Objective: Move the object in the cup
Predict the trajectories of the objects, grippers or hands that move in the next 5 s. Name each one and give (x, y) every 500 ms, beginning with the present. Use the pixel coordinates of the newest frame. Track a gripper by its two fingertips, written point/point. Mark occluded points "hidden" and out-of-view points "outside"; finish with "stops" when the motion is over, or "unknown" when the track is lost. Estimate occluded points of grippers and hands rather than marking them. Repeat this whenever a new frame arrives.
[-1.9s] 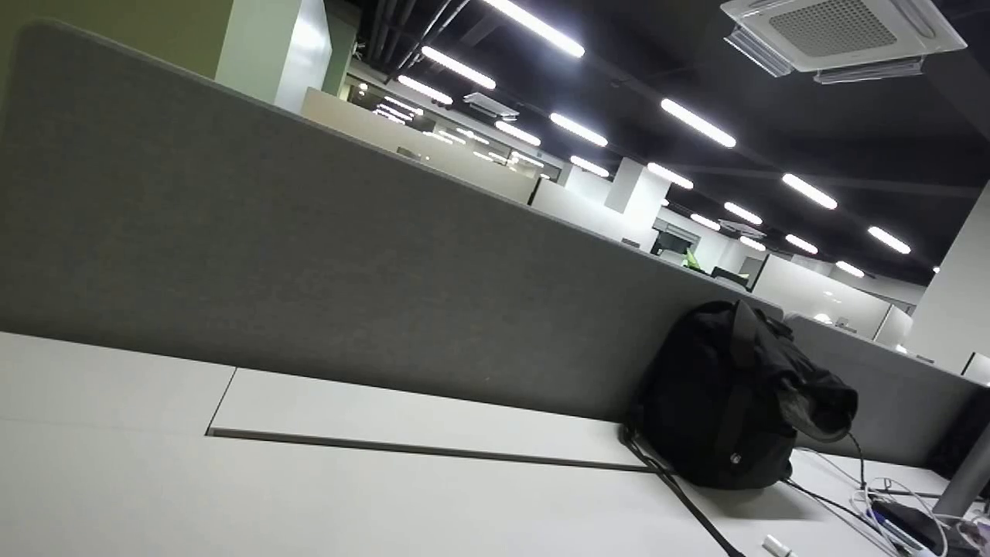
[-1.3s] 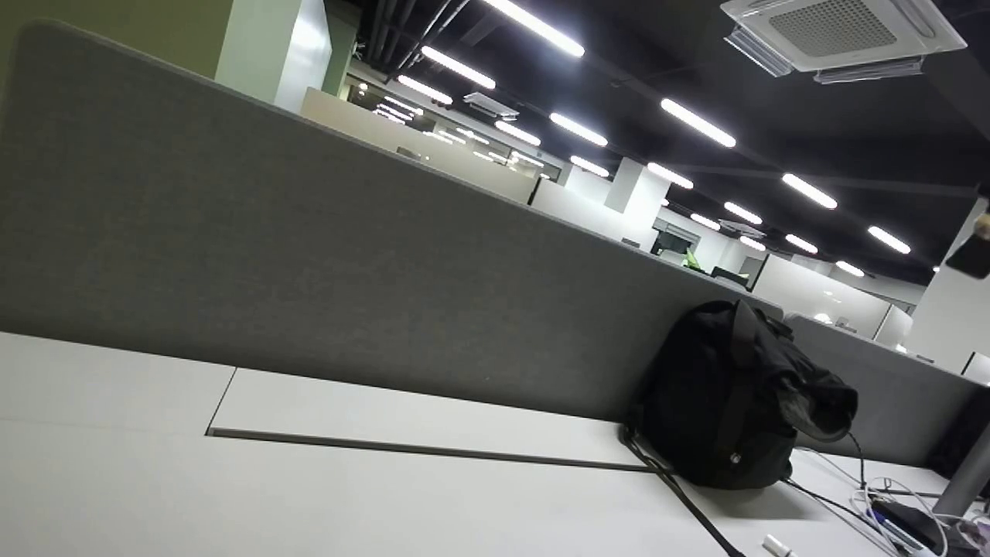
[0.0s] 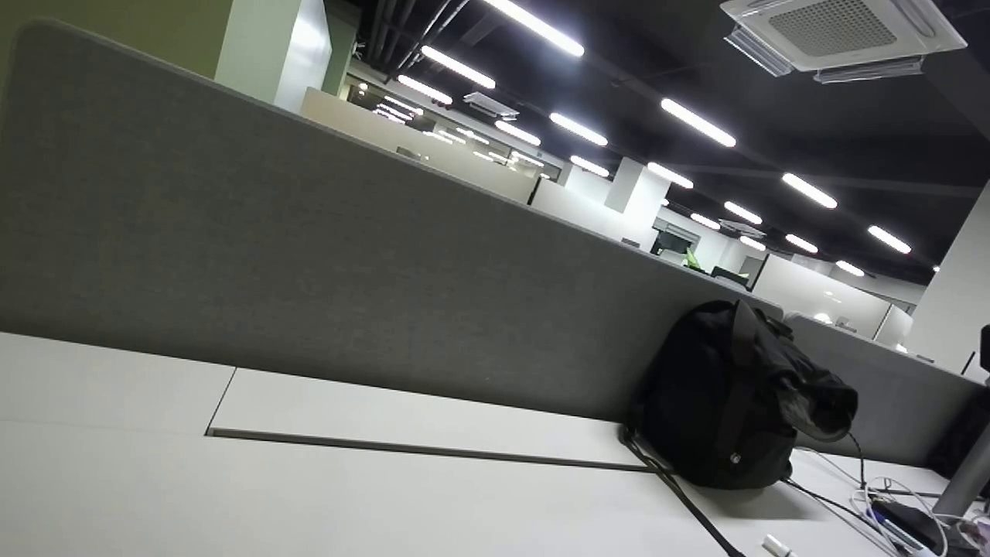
gripper: (986, 408)/(986, 408) (986, 408)/(986, 408) (986, 408)/(986, 408) (941, 447)/(940, 447) (895, 507)/(894, 507) (875, 548)/(875, 548) outside outside outside outside outside

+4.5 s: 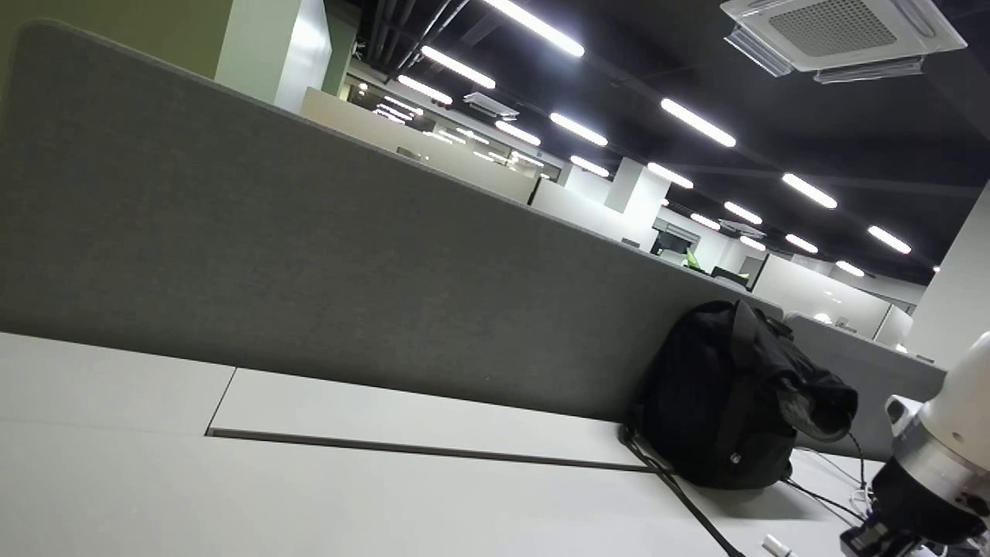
gripper: outside outside outside outside outside outside outside (810, 555)/(810, 555) (810, 506)/(810, 507) (834, 499)/(818, 502) (860, 497)/(827, 506)

